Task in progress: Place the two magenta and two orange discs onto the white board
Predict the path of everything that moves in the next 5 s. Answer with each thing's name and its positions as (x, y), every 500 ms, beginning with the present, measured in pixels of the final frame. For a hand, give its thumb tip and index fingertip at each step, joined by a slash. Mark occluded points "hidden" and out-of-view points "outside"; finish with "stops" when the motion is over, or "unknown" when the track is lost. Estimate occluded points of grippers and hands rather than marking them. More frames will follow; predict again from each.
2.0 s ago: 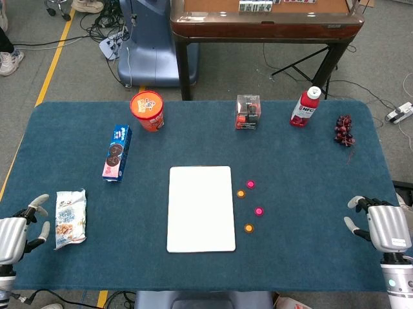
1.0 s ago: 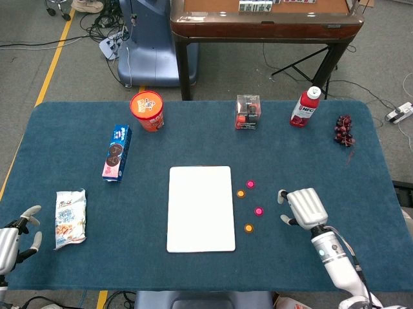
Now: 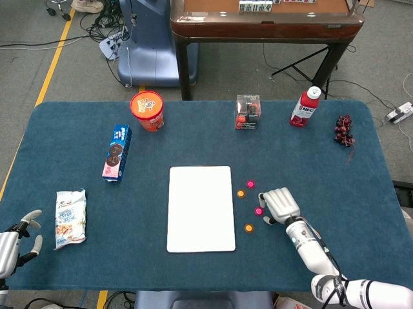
magenta disc: (259, 211) (259, 211) (259, 211) (258, 211) (256, 210) (248, 211) (226, 220) (227, 223) stops
right robot hand: (265, 218)/(263, 207) (265, 218)/(261, 205) (263, 217)/(259, 205) (261, 216)/(258, 205) (259, 216)/(256, 205) (250, 217)/(247, 206) (230, 225)/(224, 214) (229, 230)/(217, 210) (239, 218)/(229, 196) (247, 194)/(242, 178) (251, 192)/(247, 176)

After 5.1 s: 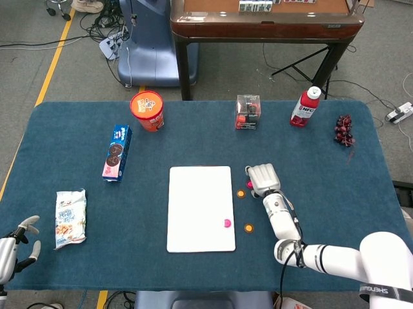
magenta disc: (250, 184) (250, 184) (250, 185) (250, 184) (232, 199) (220, 213) (216, 222) (214, 225) stops
right robot hand: (252, 191)/(248, 175) (251, 191)/(248, 178) (251, 191)/(249, 180) (250, 189)/(248, 179) (233, 205)/(229, 194) (222, 219)/(216, 209) (220, 228)/(213, 218) (217, 230)/(210, 221) (217, 230)/(209, 218) (225, 228)/(216, 213) (247, 229)/(239, 214)

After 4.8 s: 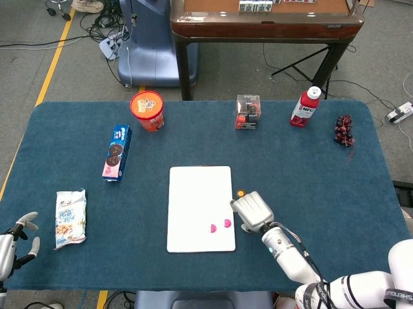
orange disc: hidden (248, 228) (248, 228) (248, 228) (248, 228) (248, 228) (248, 228) (241, 214) (226, 197) (215, 189) (213, 190)
right robot hand: (243, 225)/(234, 211) (253, 233)/(246, 218) (257, 236)/(250, 221) (254, 235)/(248, 221) (253, 234)/(247, 221) (252, 234)/(247, 222) (251, 233)/(247, 223) (244, 220)/(239, 209) (229, 203)/(224, 192) (217, 194)/(213, 183) (218, 195)/(211, 173)

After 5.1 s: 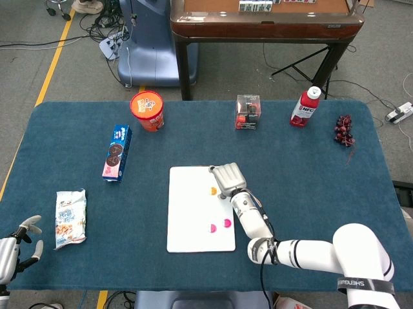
orange disc: hidden (241, 193) (241, 193) (241, 193) (241, 194) (241, 194) (234, 189) (216, 190) (203, 196) (200, 197) (200, 199)
left robot hand: (41, 241)/(41, 217) (43, 239)/(44, 215) (45, 241)/(45, 216) (46, 241)/(46, 217) (45, 241)/(45, 217) (47, 241)/(47, 218) (49, 239)/(50, 216) (51, 240)/(52, 216) (46, 242)/(46, 218) (45, 244)/(45, 220) (45, 245)/(45, 221)
right robot hand: (219, 196)/(210, 171) (243, 196)/(237, 176) (245, 201)/(241, 185) (244, 200)/(240, 186) (243, 200)/(239, 188) (242, 200)/(239, 189) (235, 195)/(232, 183) (217, 196)/(214, 185) (204, 202)/(200, 191) (202, 202)/(197, 190) (203, 202)/(192, 179)

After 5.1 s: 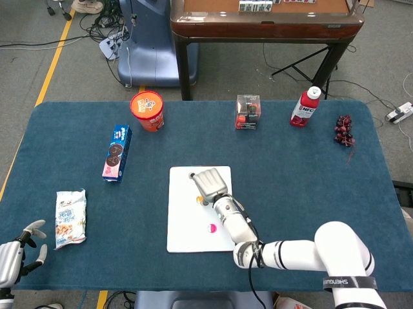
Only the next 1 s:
left robot hand: (45, 245)/(45, 221) (43, 234)/(43, 209) (45, 212)/(45, 187)
right robot hand: (203, 202)/(191, 177) (233, 186)/(226, 164) (299, 188)/(297, 167)

